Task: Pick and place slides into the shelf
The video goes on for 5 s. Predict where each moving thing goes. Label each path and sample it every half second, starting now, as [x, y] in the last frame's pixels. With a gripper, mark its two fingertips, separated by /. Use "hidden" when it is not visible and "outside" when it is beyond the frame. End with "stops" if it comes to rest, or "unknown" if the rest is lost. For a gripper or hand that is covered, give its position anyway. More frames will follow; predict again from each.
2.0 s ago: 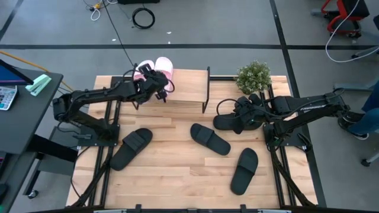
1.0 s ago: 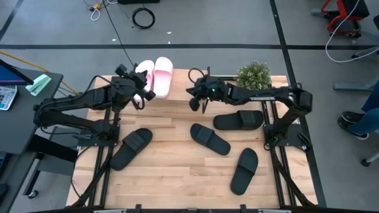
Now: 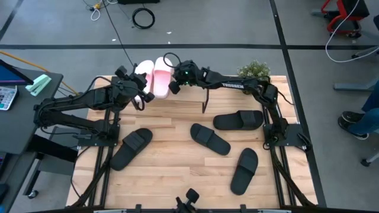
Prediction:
robot's left gripper: [146, 73]/[146, 74] [146, 74]/[146, 74] [146, 74]/[146, 74] [146, 73]/[146, 74] [149, 80]/[149, 81] [160, 100]/[160, 101] [163, 103]/[163, 104] [164, 104]/[164, 105] [164, 107]/[164, 108] stops
robot's right gripper: [173, 76]/[173, 76] [175, 72]/[175, 72] [169, 77]/[169, 77] [170, 78]/[170, 78] [184, 95]/[184, 95] [208, 137]/[208, 137] [230, 163]/[230, 162] [236, 174]/[236, 173] [244, 182]/[245, 178] [246, 171]/[247, 166] [249, 165]/[250, 160]

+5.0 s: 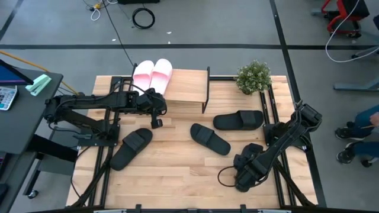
black slide sandal: [249, 167] [249, 162] [247, 150] [236, 149] [213, 136] [202, 99] [198, 80] [198, 81] [200, 82] stops
robot's left gripper: [165, 109]/[165, 109] [165, 109]/[165, 110] [165, 109]/[165, 109] [165, 109]/[165, 109] [162, 111]/[162, 112] [162, 116]/[162, 117] [159, 118]/[159, 119] [159, 118]/[159, 119] [159, 118]/[159, 119] [159, 118]/[159, 119] [153, 119]/[153, 120]
robot's right gripper: [249, 165]/[250, 160] [250, 156]/[251, 152] [248, 145]/[249, 142] [241, 147]/[241, 147] [214, 134]/[214, 134] [195, 92]/[195, 92] [197, 73]/[197, 73] [197, 74]/[197, 74] [198, 75]/[198, 74] [199, 77]/[199, 75] [198, 78]/[198, 75]

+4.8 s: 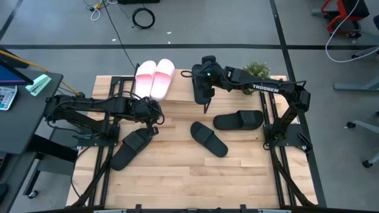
black slide sandal: [209, 139] [209, 139] [209, 139] [209, 139] [209, 139] [209, 139] [209, 139] [209, 139] [208, 139] [204, 137] [200, 136]
robot's left gripper: [159, 118]/[159, 119] [143, 123]/[143, 124] [141, 139]/[141, 143] [136, 146]/[135, 151] [133, 147]/[132, 152] [134, 145]/[134, 149] [138, 145]/[138, 150] [138, 146]/[139, 151] [139, 147]/[139, 151] [139, 147]/[139, 151] [148, 153]/[149, 158]
robot's right gripper: [199, 76]/[198, 73] [200, 90]/[200, 86] [199, 113]/[199, 110] [200, 126]/[200, 122] [200, 130]/[200, 126] [209, 132]/[209, 129] [214, 141]/[214, 138] [212, 138]/[211, 136] [208, 137]/[206, 134] [206, 135]/[205, 130] [201, 133]/[201, 132]

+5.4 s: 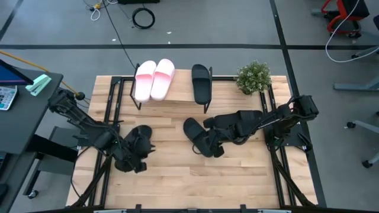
black slide sandal: [198, 137] [198, 137] [198, 137] [199, 137] [199, 137] [203, 138] [204, 142] [207, 143] [210, 142] [199, 127] [182, 95]
robot's left gripper: [155, 147]/[155, 150] [173, 126]/[174, 128] [182, 124]/[182, 125] [189, 124]/[189, 124] [192, 125]/[193, 125] [193, 128]/[193, 128] [192, 130]/[192, 130] [194, 130]/[195, 131] [194, 123]/[195, 123] [184, 112]/[184, 113] [173, 100]/[173, 101]
robot's right gripper: [202, 140]/[201, 138] [202, 138]/[200, 133] [200, 137]/[199, 131] [199, 139]/[198, 133] [199, 138]/[197, 133] [196, 131]/[195, 126] [196, 135]/[196, 133] [204, 139]/[204, 139] [208, 129]/[208, 129] [201, 119]/[201, 118] [183, 82]/[183, 82]

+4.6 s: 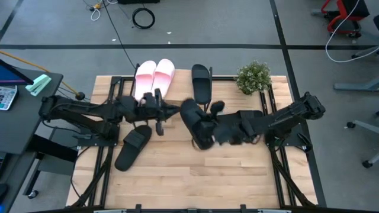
black slide sandal: [197, 124] [178, 88] [179, 75] [184, 77] [184, 79] stops
robot's left gripper: [181, 108]/[181, 109] [173, 100]/[173, 101] [173, 103]/[173, 103] [170, 103]/[170, 103] [170, 103]/[170, 104] [169, 104]/[170, 105] [169, 104]/[170, 105] [169, 105]/[170, 105] [169, 108]/[169, 108] [158, 133]/[158, 134] [139, 152]/[139, 153]
robot's right gripper: [196, 112]/[196, 112] [179, 77]/[179, 77] [181, 63]/[181, 63] [185, 67]/[186, 66] [183, 71]/[185, 67] [183, 74]/[185, 68] [186, 69]/[189, 64] [185, 74]/[187, 69] [190, 94]/[191, 89] [207, 128]/[208, 123] [214, 155]/[214, 150]

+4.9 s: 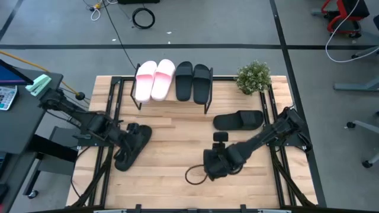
black slide sandal: [133, 148] [133, 148] [133, 148] [133, 148] [133, 148] [133, 147] [137, 139] [162, 130] [175, 120] stops
robot's left gripper: [140, 149]/[140, 150] [133, 155]/[132, 157] [129, 149]/[129, 156] [129, 148]/[129, 152] [133, 144]/[133, 147] [135, 141]/[135, 144] [139, 133]/[140, 134] [161, 124]/[161, 124] [173, 113]/[174, 114] [176, 118]/[177, 123] [159, 132]/[159, 132]

